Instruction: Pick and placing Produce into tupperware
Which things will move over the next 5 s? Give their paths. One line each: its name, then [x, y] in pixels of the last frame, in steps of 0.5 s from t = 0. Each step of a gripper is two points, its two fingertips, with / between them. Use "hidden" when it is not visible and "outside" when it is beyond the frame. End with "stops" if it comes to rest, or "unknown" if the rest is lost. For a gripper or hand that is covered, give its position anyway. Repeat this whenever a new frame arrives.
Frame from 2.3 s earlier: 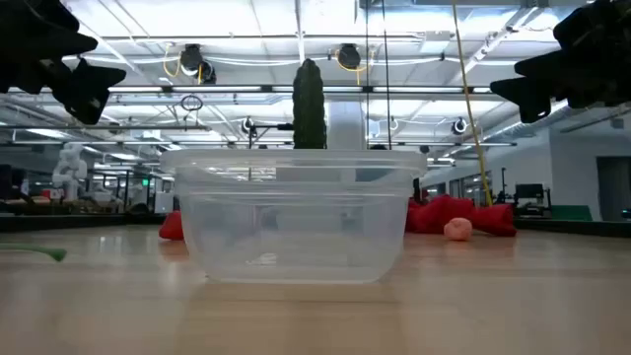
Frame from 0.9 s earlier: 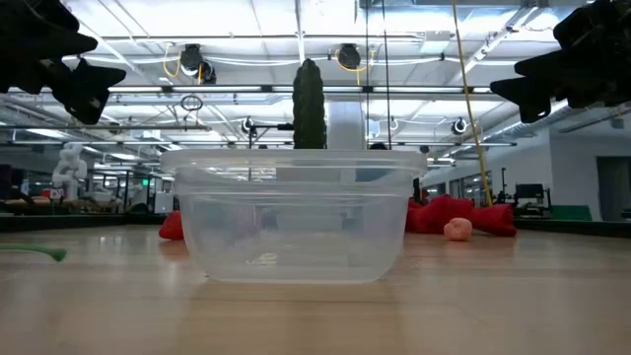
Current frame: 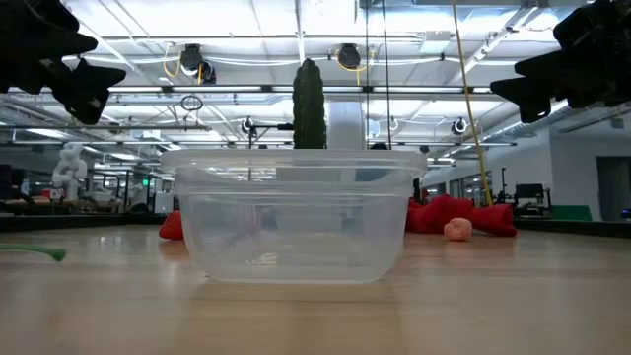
robot's left gripper: [122, 71]/[92, 41] [122, 71]/[92, 41] [122, 71]/[92, 41] [122, 71]/[92, 40] [126, 67]/[96, 37] [126, 44]/[97, 5] outside [187, 35]/[183, 12] [208, 142]/[215, 139] [226, 146]/[238, 140] [238, 143]/[246, 136]
robot's right gripper: [513, 69]/[492, 88] [513, 69]/[492, 88] [513, 69]/[492, 88] [513, 69]/[492, 87] [513, 31]/[491, 55] [489, 30]/[475, 49] outside/[424, 6] [424, 0]/[421, 8] [424, 1]/[422, 8] [424, 3]/[422, 9] [430, 16]/[427, 22]

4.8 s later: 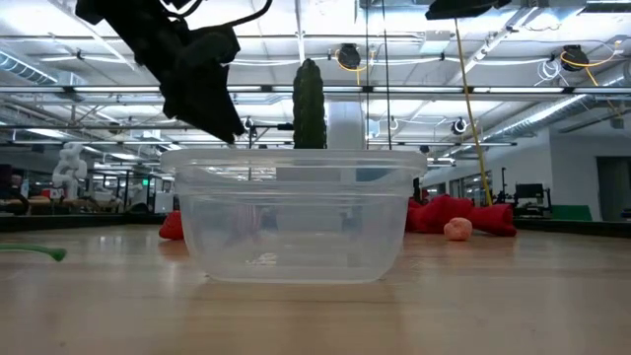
robot's left gripper: [236, 142]/[245, 135] [236, 146]/[247, 140] [227, 183]/[239, 187] [230, 194]/[238, 203] [234, 192]/[242, 202] [239, 193]/[247, 201] [240, 202]/[247, 209] [243, 218]/[249, 228] [247, 219]/[254, 231] stops
robot's right gripper: [429, 13]/[426, 19] [430, 16]/[427, 22] [431, 19]/[428, 24] [431, 19]/[428, 24] [433, 21]/[429, 26] [436, 28]/[432, 32] stops

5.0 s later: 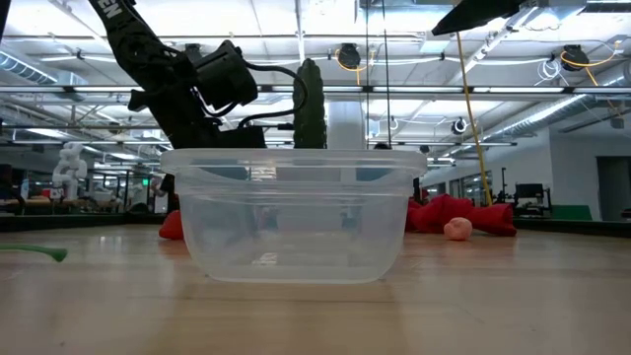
purple striped onion: [246, 216] [260, 205] [266, 149] [260, 76] [283, 141] [299, 163] [298, 184] [297, 200] stops
robot's left gripper: [247, 221]/[253, 229] [259, 211]/[265, 219] [271, 155]/[276, 154] [270, 100]/[274, 74] [289, 165]/[296, 137] [304, 191]/[312, 165] [305, 192]/[312, 175] [299, 220]/[305, 212] stops

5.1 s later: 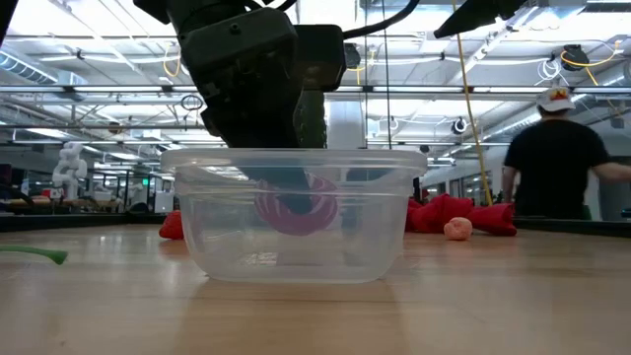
purple striped onion: [296, 201] [314, 192] [318, 217] stops
robot's left gripper: [302, 218]/[305, 211] [319, 209]/[327, 202] [319, 209]/[322, 200] [319, 148]/[322, 95] [205, 112]/[214, 107] [172, 184]/[204, 186] [169, 214]/[206, 211] [162, 220]/[198, 218] [159, 238]/[191, 238] [171, 236]/[197, 239] [171, 236]/[196, 238]

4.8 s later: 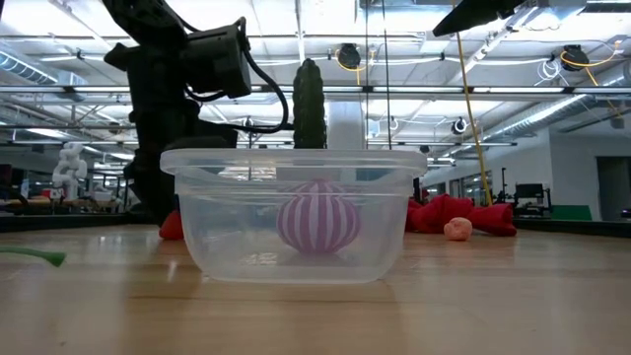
robot's left gripper: [171, 236]/[196, 239] [171, 236]/[197, 238] [170, 236]/[198, 238] [169, 236]/[199, 237] [169, 236]/[198, 237] [174, 236]/[193, 237] [173, 238]/[189, 237] [171, 239]/[186, 238] [171, 239]/[186, 238] [172, 238]/[187, 238] [182, 224]/[197, 223]

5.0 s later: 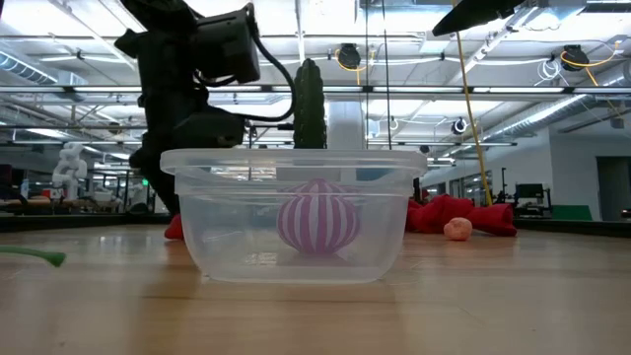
red strawberry: [181, 226] [178, 226] [178, 226] [178, 226] [177, 226] [176, 217] [191, 173] [214, 135] [238, 138] [261, 142] [280, 155]
robot's left gripper: [182, 224]/[197, 223] [168, 224]/[182, 225] [173, 230]/[186, 231] [175, 239]/[188, 242] [177, 240]/[186, 241] [175, 238]/[184, 240] [189, 196]/[200, 191] [220, 127]/[229, 108] [251, 93]/[261, 76] [270, 164]/[281, 155] [290, 179]/[302, 172]

